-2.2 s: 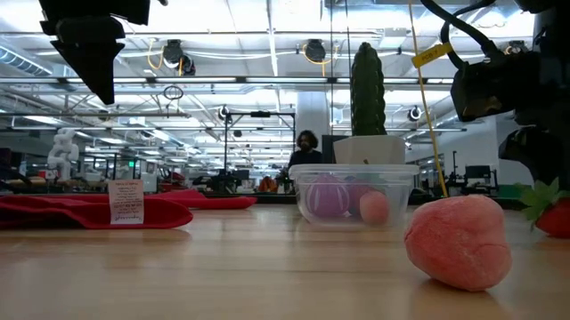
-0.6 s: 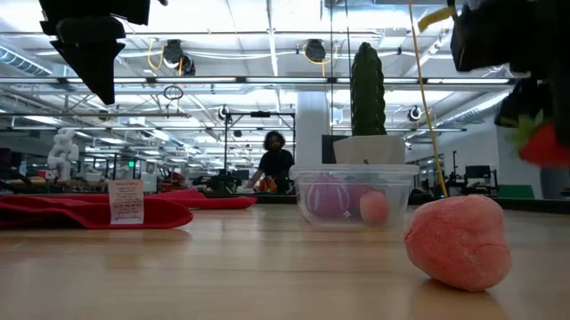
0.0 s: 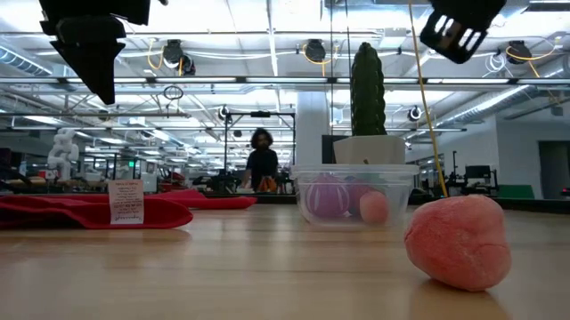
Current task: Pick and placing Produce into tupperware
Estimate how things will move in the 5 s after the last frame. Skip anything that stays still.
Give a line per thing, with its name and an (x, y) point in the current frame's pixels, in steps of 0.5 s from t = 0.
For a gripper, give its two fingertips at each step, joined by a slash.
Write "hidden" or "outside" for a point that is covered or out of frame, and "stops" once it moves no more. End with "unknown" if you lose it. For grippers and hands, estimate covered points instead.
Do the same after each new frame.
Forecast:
red strawberry: hidden (392, 1) (358, 78) (339, 129) (342, 144) (347, 149) (352, 154) (354, 162) (354, 158) (354, 141) (356, 140)
robot's right gripper: outside outside/(382, 8) (329, 75)/(327, 94) (342, 135)/(340, 147) (345, 146)/(344, 158) (349, 145)/(347, 157) (350, 145)/(348, 157) (361, 175)/(359, 185) (362, 173)/(359, 183) (357, 135)/(353, 150) (355, 142)/(352, 155)

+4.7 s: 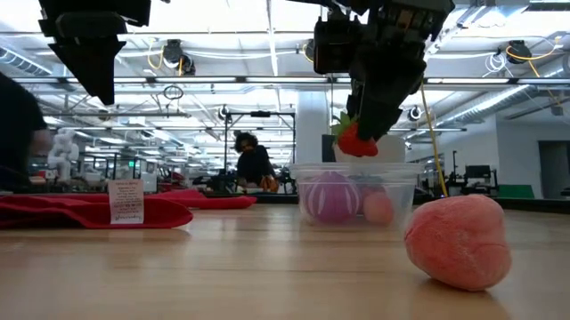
red strawberry: (355, 138) (356, 142) (359, 144) (356, 142) (341, 133) (375, 184) stops
robot's right gripper: (359, 139)/(355, 153) (360, 145)/(356, 157) (364, 147)/(360, 159) (361, 145)/(356, 157) (345, 135)/(341, 149) (357, 137)/(346, 158) (379, 60)/(355, 99) outside/(559, 135) outside outside outside

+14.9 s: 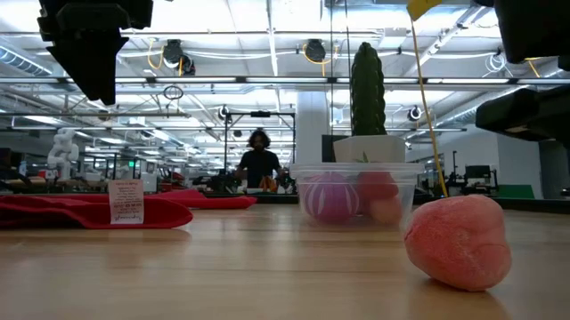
red-orange fruit with stem: hidden hidden hidden hidden hidden (568, 217) (568, 217) (561, 186) (501, 73) (380, 70) (345, 134)
robot's right gripper: outside outside outside outside outside outside outside outside (530, 73)/(498, 97) (373, 53)/(364, 69) (343, 143)/(340, 149)

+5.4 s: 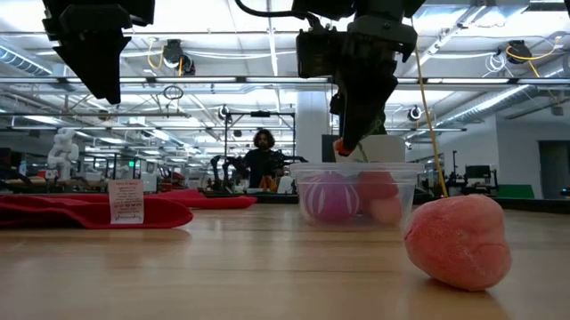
pink peach: (459, 242) (459, 242) (459, 242) (459, 242) (459, 242) (459, 242) (459, 242) (391, 234) (377, 234) (383, 235) (386, 236)
robot's right gripper: (346, 150)/(343, 156) (343, 149)/(341, 155) (340, 148)/(339, 154) (343, 147)/(341, 156) (348, 112)/(342, 129) outside/(481, 116) outside/(489, 146) (470, 219)/(420, 233) (447, 213)/(398, 229) (407, 210)/(366, 223) (400, 206)/(359, 220)

